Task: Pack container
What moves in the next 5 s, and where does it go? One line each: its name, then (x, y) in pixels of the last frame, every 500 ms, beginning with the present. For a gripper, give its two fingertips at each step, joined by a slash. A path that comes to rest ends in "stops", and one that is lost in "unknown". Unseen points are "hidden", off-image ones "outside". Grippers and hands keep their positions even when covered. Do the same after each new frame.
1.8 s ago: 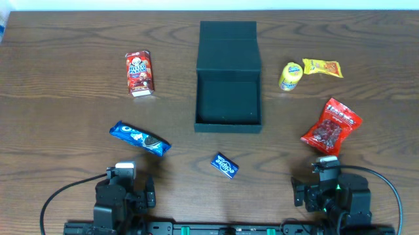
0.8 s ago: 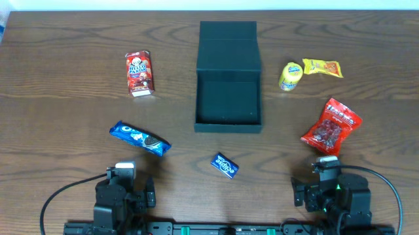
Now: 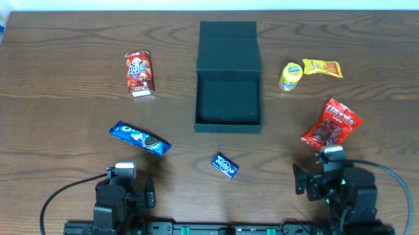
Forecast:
right gripper: (295, 165)/(340, 164) (297, 145)/(344, 148) (299, 124)/(347, 131) (308, 116)/(354, 130) (317, 109)/(361, 130) (315, 112)/(357, 136) (312, 119)/(350, 141) (314, 121)/(347, 140) (318, 123)/(344, 137) (320, 123)/(342, 134) (317, 122)/(341, 131)

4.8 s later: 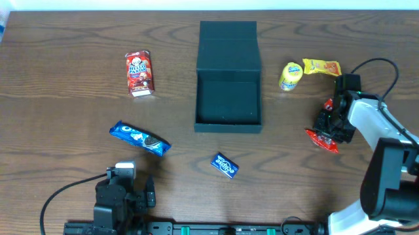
red candy bag: (331, 125) (323, 120) (271, 105) (245, 99) (239, 97) (241, 96) (240, 102) stops
right gripper: (319, 122)/(342, 133) (311, 121)/(335, 127) (262, 109)/(286, 109) (237, 102)/(259, 100) (230, 99)/(250, 97) (230, 97)/(253, 95) (226, 100)/(261, 96) (233, 102)/(275, 97) (256, 135)/(304, 132) (280, 169)/(325, 168) (283, 176)/(329, 173)

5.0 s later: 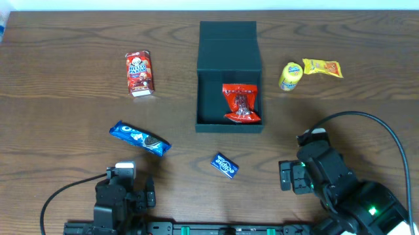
left gripper: (111, 177)/(150, 177) (111, 174)/(150, 174) (122, 161)/(168, 164) (123, 152)/(168, 156) (111, 128)/(156, 127) (101, 121)/(142, 115) (100, 111)/(139, 102) (107, 90)/(143, 82) (114, 68)/(147, 63) (121, 67)/(153, 66) (125, 68)/(156, 67)

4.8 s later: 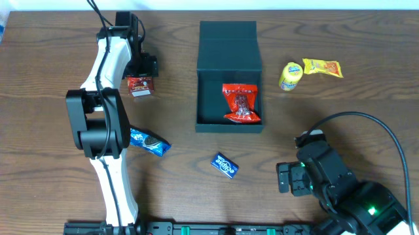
red Hello Panda box: (139, 74) (139, 74) (139, 74) (139, 74) (139, 74) (140, 73) (143, 73) (162, 71) (184, 70) (207, 77) (216, 84)
left gripper: (124, 68)/(156, 67) (126, 68)/(156, 67) (126, 68)/(157, 68) (127, 69)/(157, 69) (129, 69)/(154, 69) (130, 69)/(152, 69) (132, 68)/(155, 68) (150, 67)/(174, 69) (171, 66)/(197, 69) (195, 74)/(221, 78) (205, 80)/(229, 84)

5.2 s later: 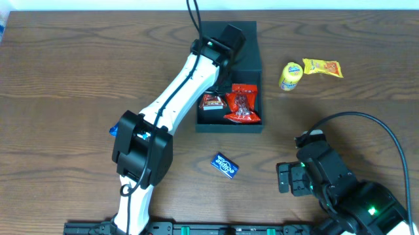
red Hello Panda box: (215, 85) (213, 92) (210, 98) stops
left gripper: (205, 80)/(228, 84) (203, 87)/(225, 90) (199, 92)/(223, 95) (185, 105)/(212, 104) (163, 124)/(195, 118) (141, 142)/(178, 131) (132, 164)/(165, 135) (134, 169)/(162, 133) (133, 162)/(158, 127) (132, 159)/(156, 124) (135, 155)/(154, 128)

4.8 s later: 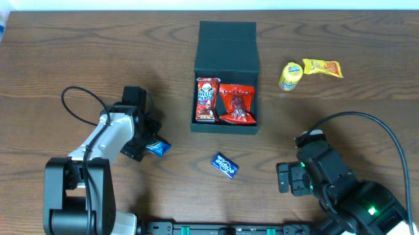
blue Oreo pack: (140, 138) (140, 138) (140, 139) (140, 139) (140, 140) (142, 133) (160, 115) (196, 97) (218, 91) (224, 93) (224, 92)
left gripper: (134, 157)/(155, 127) (137, 153)/(153, 131) (138, 151)/(151, 132) (139, 151)/(151, 134) (139, 152)/(150, 135) (140, 142)/(154, 128) (154, 119)/(172, 114) (187, 95)/(207, 99) (210, 88)/(229, 92) (216, 90)/(234, 92) (215, 88)/(235, 90)

